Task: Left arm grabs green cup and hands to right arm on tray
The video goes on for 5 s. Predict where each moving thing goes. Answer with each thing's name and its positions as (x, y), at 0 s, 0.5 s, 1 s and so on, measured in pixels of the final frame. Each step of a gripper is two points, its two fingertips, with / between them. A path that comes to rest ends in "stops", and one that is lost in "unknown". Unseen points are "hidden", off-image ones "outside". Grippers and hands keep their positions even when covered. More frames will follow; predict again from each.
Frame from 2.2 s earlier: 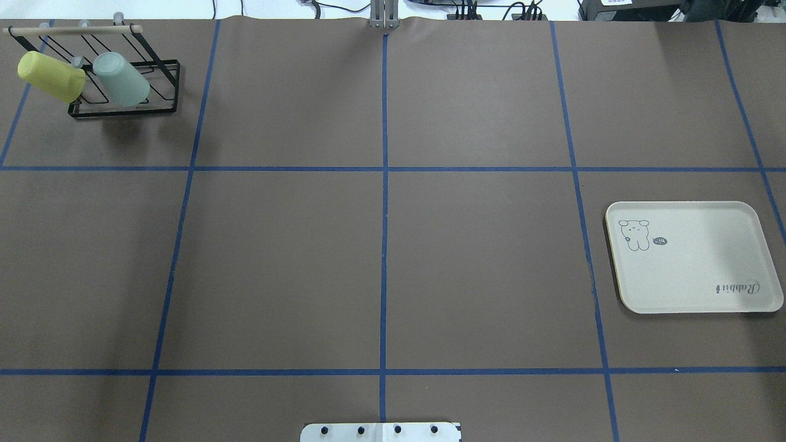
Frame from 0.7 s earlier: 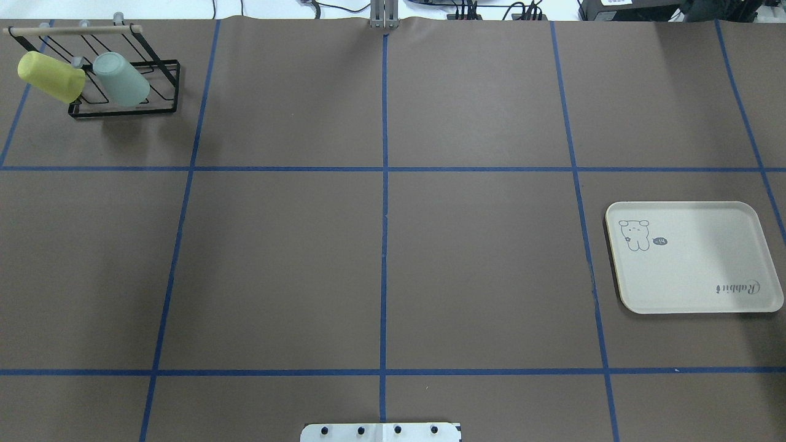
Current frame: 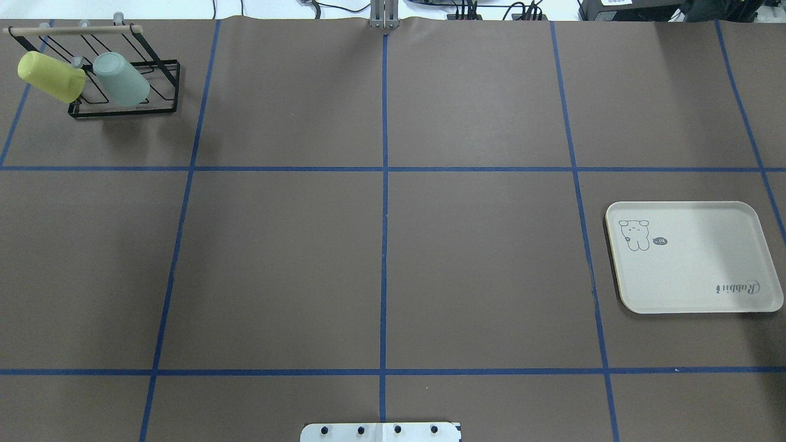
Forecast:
pale green cup: (120, 79) (120, 79) (120, 79) (120, 79) (120, 79) (122, 79) (121, 80) (120, 80) (109, 60) (91, 35) (79, 19)
robot's left gripper: outside outside/(22, 62) (50, 39)/(93, 50) (86, 53)/(128, 66) (97, 63)/(139, 76) (101, 67)/(142, 81) (97, 66)/(137, 80) (99, 65)/(135, 77) (96, 48)/(126, 59) (67, 17)/(100, 27) outside/(79, 5)
robot's right gripper: outside outside (734, 127)/(776, 120) (727, 127)/(768, 120) stops

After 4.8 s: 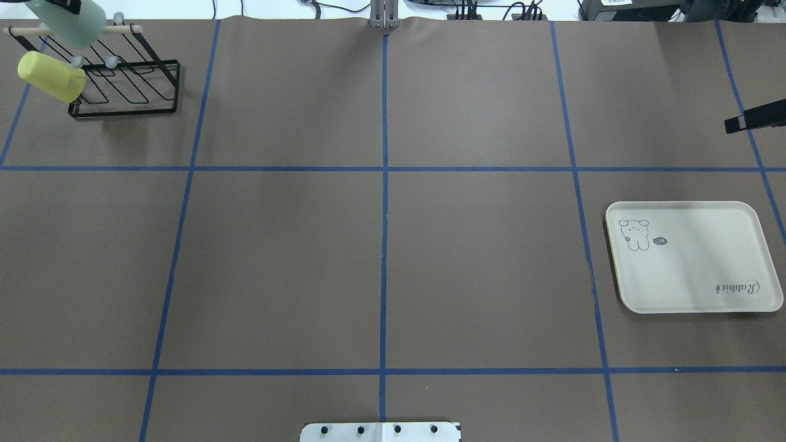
pale green cup: (66, 16) (104, 26) (180, 56) (285, 99) (346, 133) (374, 153) (374, 160) (372, 168) (375, 175) (379, 182) (382, 188)
robot's left gripper: outside/(77, 6) (77, 11)/(111, 13) (158, 49)/(190, 44) (268, 93)/(301, 81) (325, 136)/(361, 121) (345, 151)/(381, 133) (342, 159)/(378, 141) (343, 166)/(379, 148) (351, 174)/(387, 158) (352, 181)/(388, 166) (352, 183)/(389, 167)
robot's right gripper: (726, 127)/(767, 121) (690, 128)/(728, 125) (630, 130)/(656, 138) (564, 149)/(571, 161) (504, 197)/(490, 204) (450, 198)/(427, 206) (448, 181)/(416, 192) (446, 175)/(412, 187) (444, 172)/(409, 184) (443, 170)/(408, 182) (426, 164)/(403, 174)

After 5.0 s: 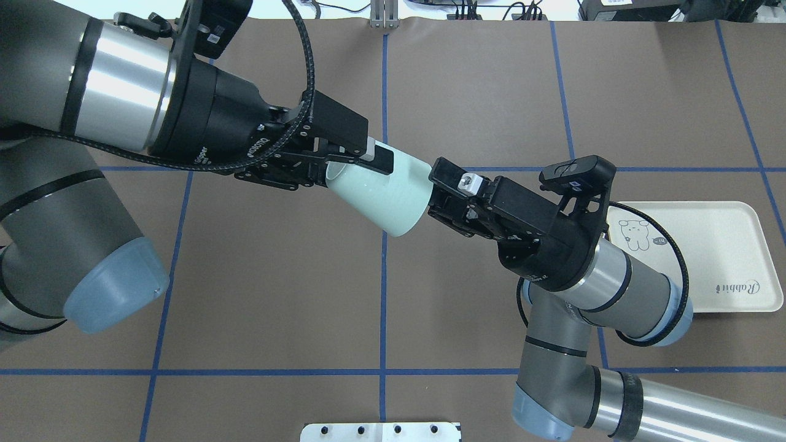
pale green cup: (382, 188) (384, 187) (387, 187) (386, 180) (404, 165) (434, 139) (480, 115) (526, 91) (585, 93) (661, 125) (703, 165)
robot's left gripper: (352, 183)/(389, 167) (355, 182)/(392, 166) (358, 181)/(395, 164) (352, 176)/(403, 152) (339, 150)/(391, 122) (322, 122)/(373, 89) (308, 118)/(355, 88) (228, 104)/(277, 89) (118, 115)/(173, 119) outside/(23, 124) outside
robot's right gripper: (428, 165)/(403, 175) (419, 164)/(402, 171) (417, 164)/(402, 171) (410, 165)/(406, 167) (430, 146)/(428, 148) (448, 111)/(448, 112) (440, 67)/(440, 68) (498, 59)/(499, 61) (569, 77)/(571, 78) (638, 116)/(641, 116) (678, 161)/(681, 160)

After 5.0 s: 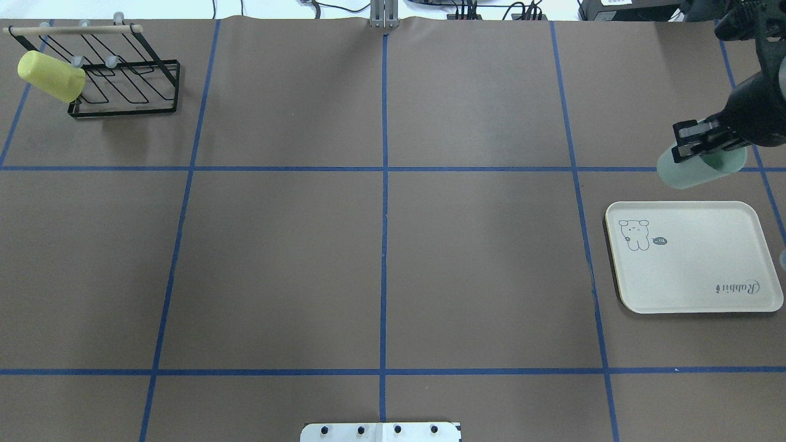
pale green cup: (701, 163) (734, 194) (735, 209) (734, 222) (725, 227) (713, 229) (700, 231) stops
robot's right gripper: (676, 158)/(678, 157) (711, 198)/(714, 197) (738, 227)/(741, 226) (721, 227)/(723, 227) (699, 233)/(701, 232) (674, 230)/(696, 224) (696, 203)/(741, 193) outside outside outside outside

